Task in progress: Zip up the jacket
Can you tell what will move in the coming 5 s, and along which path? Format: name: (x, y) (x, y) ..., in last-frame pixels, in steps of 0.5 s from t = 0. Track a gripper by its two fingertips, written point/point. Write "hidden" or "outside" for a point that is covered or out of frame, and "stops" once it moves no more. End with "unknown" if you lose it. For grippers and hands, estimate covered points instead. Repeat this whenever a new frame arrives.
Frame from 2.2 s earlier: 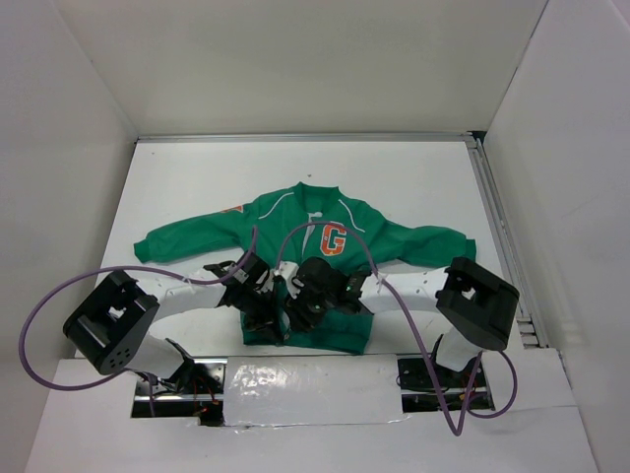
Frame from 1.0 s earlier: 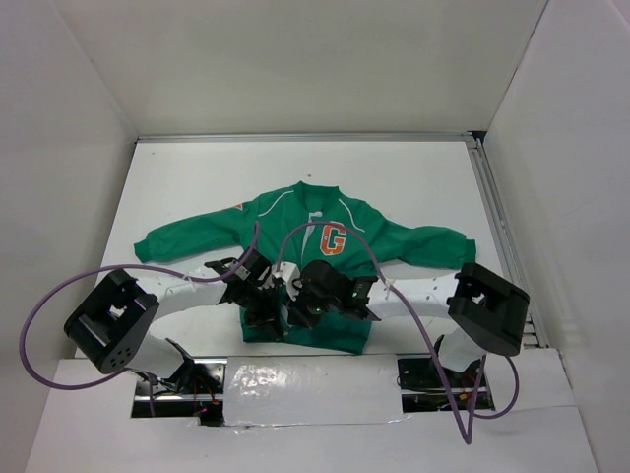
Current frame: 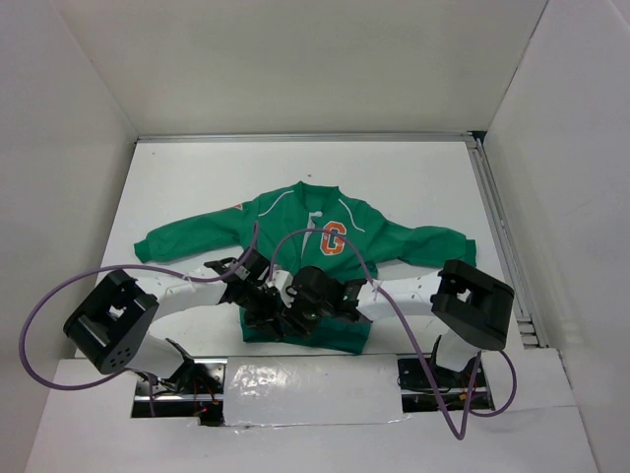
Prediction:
robot's right gripper: (285, 333)/(291, 320) (288, 327)/(288, 327) (285, 330)/(285, 330) (273, 328)/(274, 327) (277, 334)/(282, 323) (281, 341)/(290, 327) (281, 335)/(286, 330) (285, 334)/(289, 329) (286, 328)/(290, 324) (291, 314)/(291, 314) (288, 335)/(294, 327)

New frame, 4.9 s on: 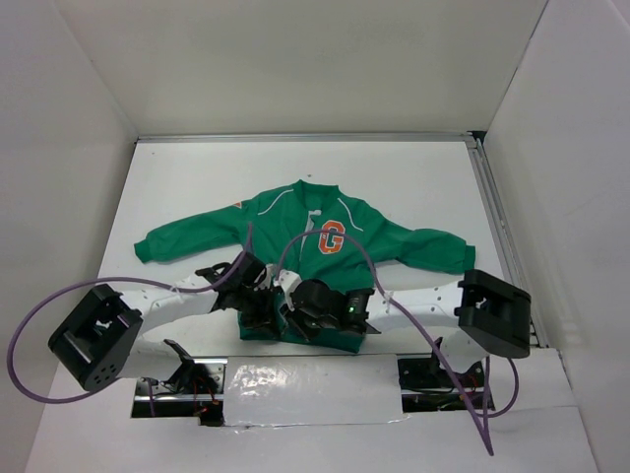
robot's left gripper: (279, 334)/(279, 334) (279, 335)/(279, 335) (280, 335)/(280, 335) (280, 335)/(280, 335) (280, 335)/(280, 335) (283, 328)/(283, 328) (288, 313)/(288, 313) (288, 298)/(288, 298) (291, 293)/(291, 293) (279, 321)/(279, 321) (280, 320)/(280, 320)
robot's right gripper: (291, 331)/(294, 327) (284, 328)/(291, 321) (284, 331)/(291, 324) (287, 329)/(291, 325) (290, 329)/(290, 329) (293, 319)/(293, 319) (297, 297)/(297, 297) (305, 280)/(305, 280) (301, 282)/(301, 282) (288, 270)/(288, 270) (313, 230)/(313, 230)

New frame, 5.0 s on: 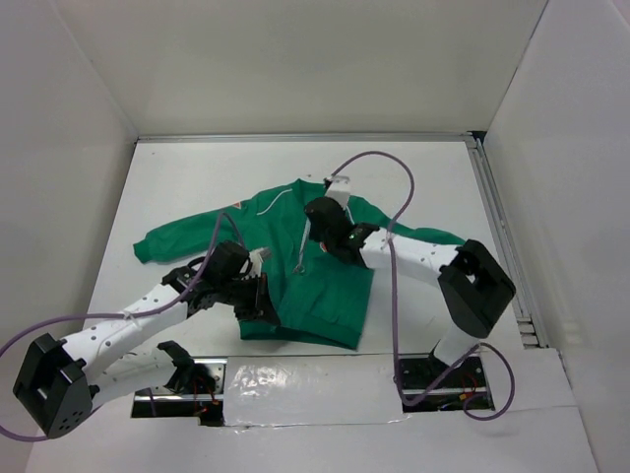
green jacket with orange G: (304, 259) (303, 264) (301, 270) stops
robot's left gripper: (279, 322)/(279, 322) (276, 333)/(276, 333) (278, 351)/(278, 351) (278, 350)/(278, 350) (277, 350)/(277, 350) (278, 350)/(278, 350) (279, 348)/(279, 348) (281, 342)/(281, 342) (280, 344)/(280, 344) (271, 352)/(280, 351) (261, 314)/(289, 310)
robot's right gripper: (317, 224)/(317, 224) (317, 216)/(317, 216) (288, 279)/(291, 278) (281, 290)/(303, 283) (291, 294)/(302, 290) (292, 285)/(298, 284) (302, 283)/(308, 282) (296, 238)/(301, 239) (316, 190)/(321, 191) (341, 142)/(341, 142) (348, 137)/(375, 151)

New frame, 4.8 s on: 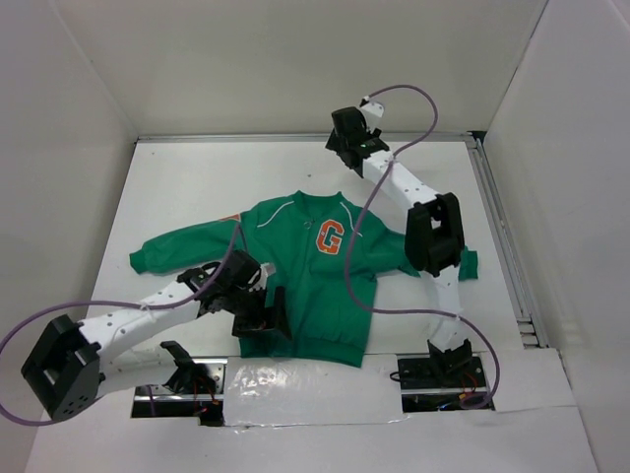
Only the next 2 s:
robot's left gripper: (263, 339)/(290, 336) (262, 275)/(289, 269) (274, 246)/(300, 239) (253, 248)/(276, 234) (233, 200)/(257, 190)
robot's right gripper: (337, 142)/(357, 151) (372, 171)/(399, 188) (334, 248)/(360, 260) (366, 250)/(389, 269) (394, 188)/(418, 208)

